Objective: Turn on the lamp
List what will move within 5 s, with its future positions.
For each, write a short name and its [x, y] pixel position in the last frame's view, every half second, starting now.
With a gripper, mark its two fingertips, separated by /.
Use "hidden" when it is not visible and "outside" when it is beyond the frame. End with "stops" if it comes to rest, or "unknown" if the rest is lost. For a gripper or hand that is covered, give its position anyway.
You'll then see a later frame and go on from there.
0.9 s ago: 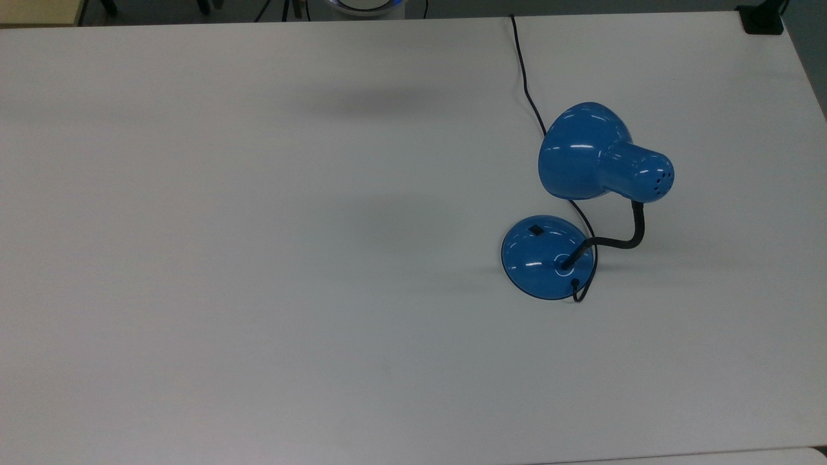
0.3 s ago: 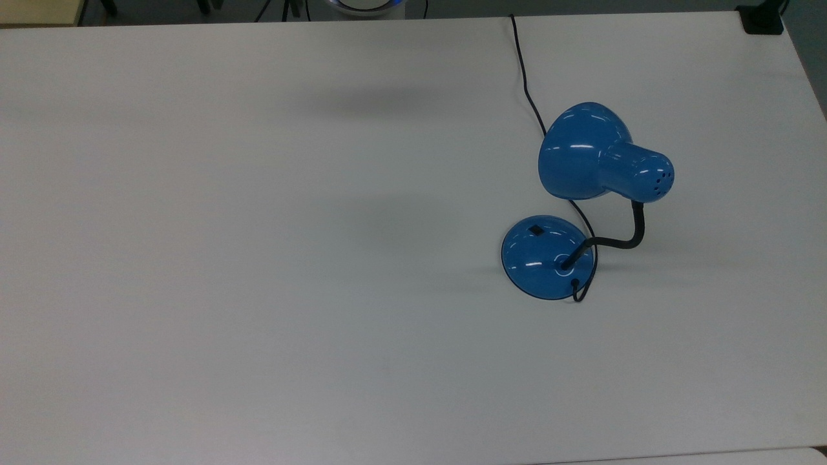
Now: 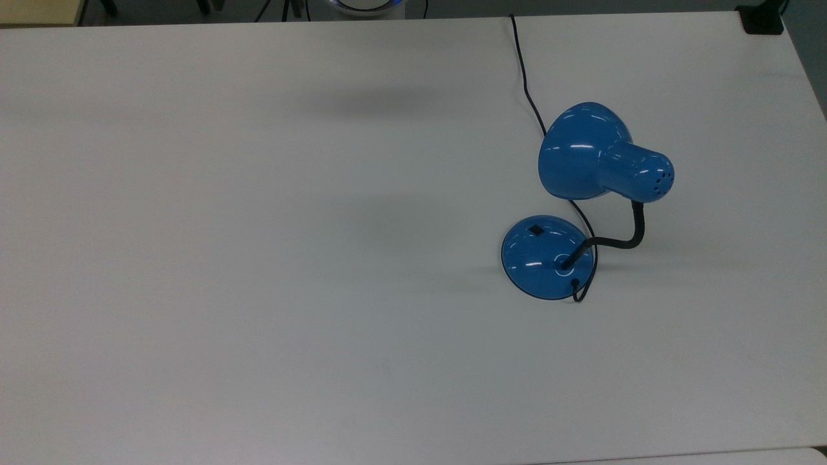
black robot gripper: outside outside outside [243, 19]/[249, 19] [329, 28]/[336, 27] [429, 48]/[436, 45] [471, 90]/[477, 88] [480, 99]/[486, 96] [489, 159]/[496, 156] [523, 199]/[529, 196] [536, 231]/[542, 228]

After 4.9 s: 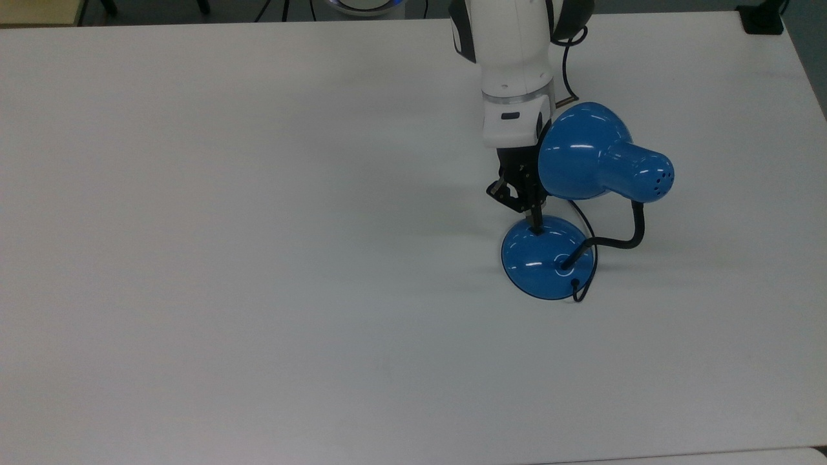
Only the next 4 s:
black robot gripper: [535, 231]/[541, 229] [540, 226]/[547, 224] [540, 232]/[547, 229] [543, 240]/[549, 237] [550, 236]/[557, 233] [523, 171]/[530, 168] [458, 90]/[489, 81] [358, 37]/[433, 25] [278, 15]/[354, 13]

